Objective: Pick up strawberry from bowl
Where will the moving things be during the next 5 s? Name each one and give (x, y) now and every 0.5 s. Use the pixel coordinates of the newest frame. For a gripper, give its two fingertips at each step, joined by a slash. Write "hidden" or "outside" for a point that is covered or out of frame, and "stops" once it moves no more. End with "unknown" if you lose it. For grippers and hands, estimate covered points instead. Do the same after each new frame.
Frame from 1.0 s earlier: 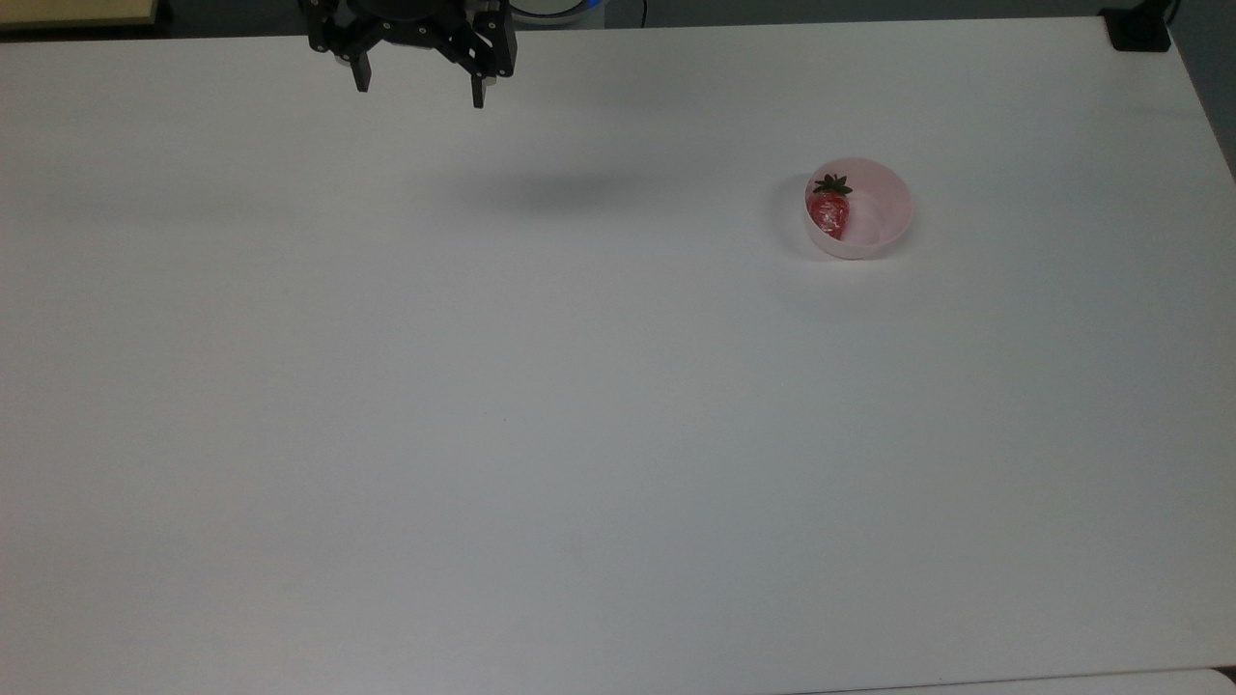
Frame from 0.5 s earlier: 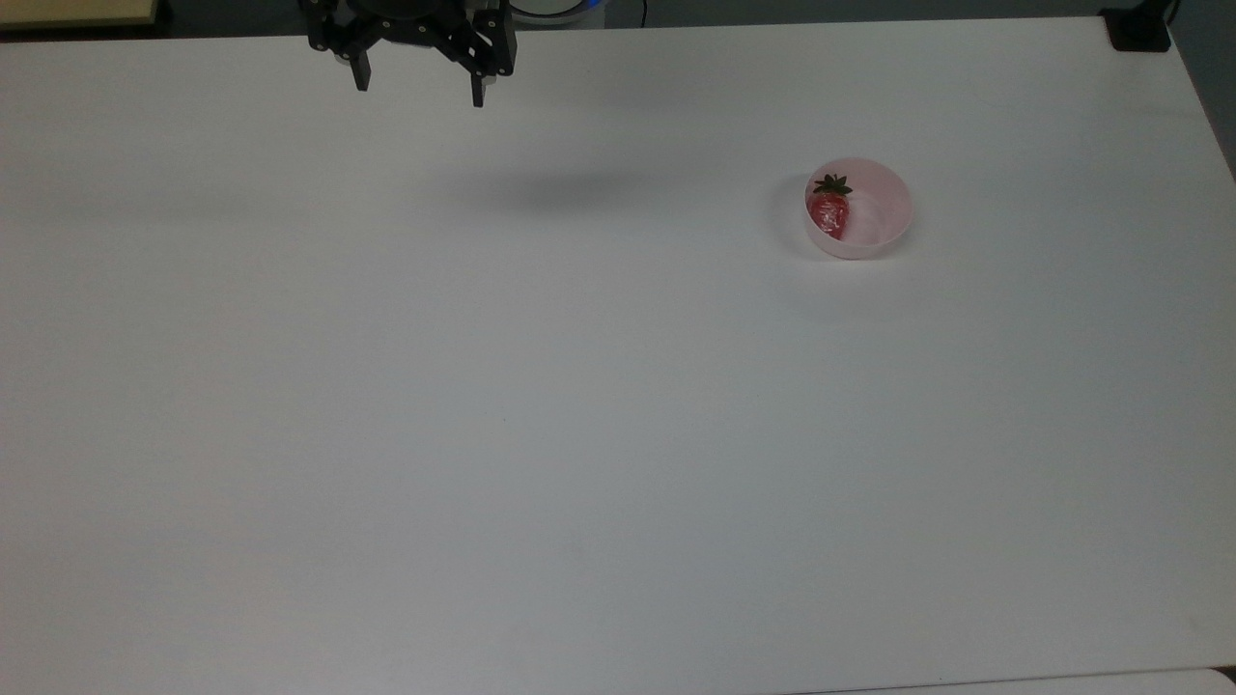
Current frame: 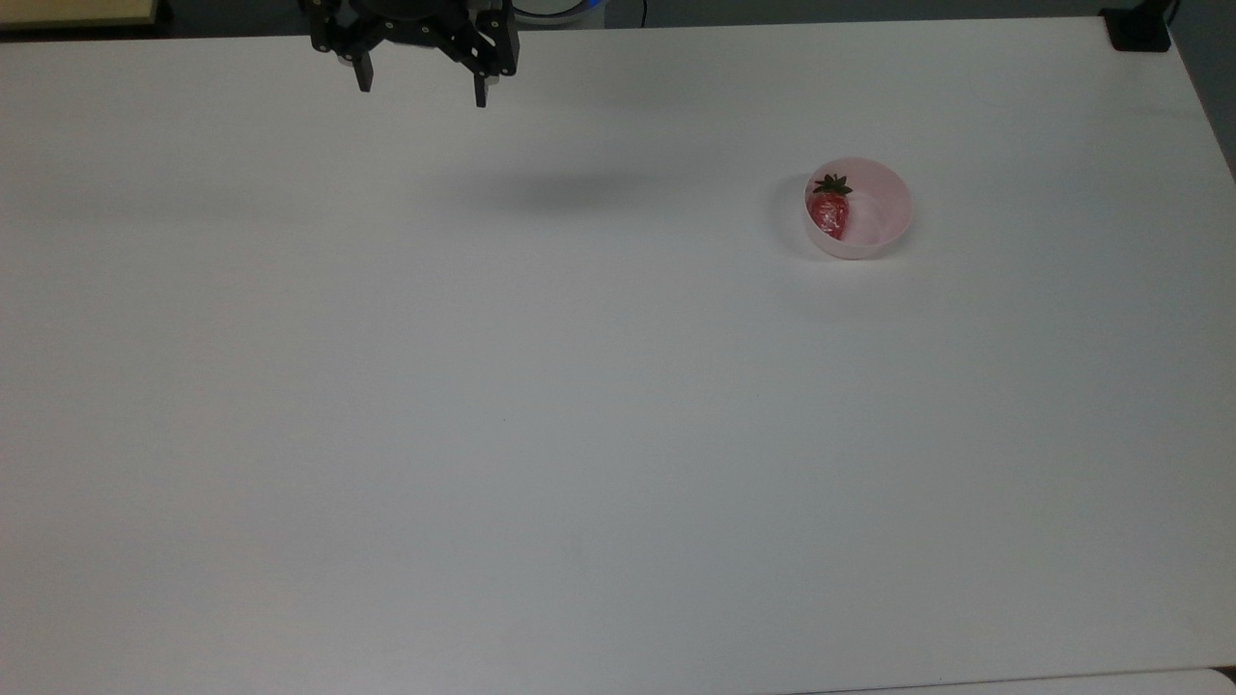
red toy strawberry: (830, 207) (830, 207) (830, 207) (830, 207) (821, 211) (841, 217) (849, 220) (835, 201) (728, 160) (550, 173) (528, 231)
gripper: (377, 86)/(480, 100) (535, 127)/(632, 122) (790, 168)/(862, 149) (825, 192)/(878, 175) (806, 207)/(852, 189) (818, 199)/(843, 189) (834, 196)/(844, 192) (839, 173)/(843, 171) (738, 124)/(742, 123) (553, 140)/(557, 139) (542, 177)/(553, 176)

